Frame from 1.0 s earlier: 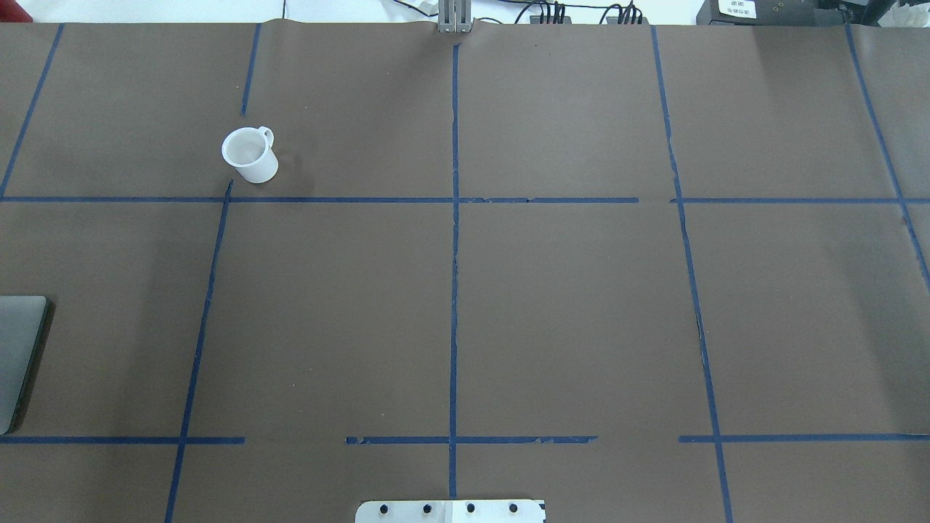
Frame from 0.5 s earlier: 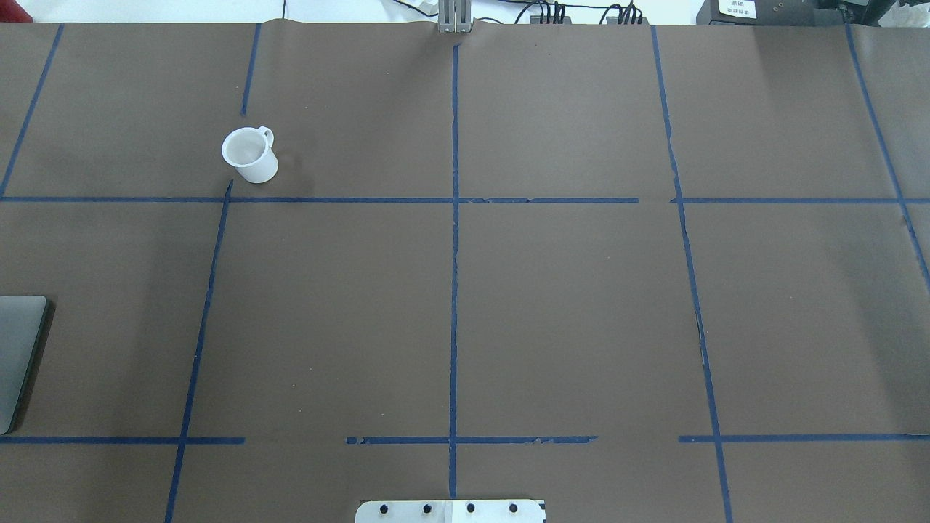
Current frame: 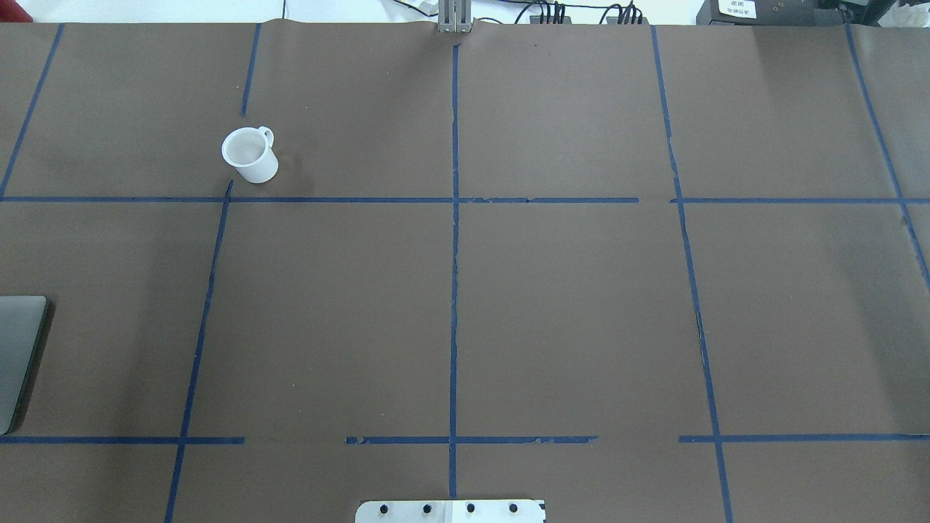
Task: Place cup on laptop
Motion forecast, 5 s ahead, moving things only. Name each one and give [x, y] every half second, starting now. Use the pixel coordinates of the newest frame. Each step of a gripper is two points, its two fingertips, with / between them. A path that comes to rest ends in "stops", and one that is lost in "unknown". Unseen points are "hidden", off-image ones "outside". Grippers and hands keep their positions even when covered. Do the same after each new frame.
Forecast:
white cup with handle: [250, 154] [250, 154] [250, 154] [250, 154] [250, 154] [251, 155] [253, 155] [194, 120] [96, 106] hidden hidden
robot's left gripper: outside outside [46, 73]/[87, 100] [179, 76]/[221, 97] [243, 108]/[285, 123] [248, 130]/[288, 143] [265, 139]/[278, 143] [233, 102]/[241, 104] [116, 73]/[125, 74] [4, 153]/[14, 155] outside

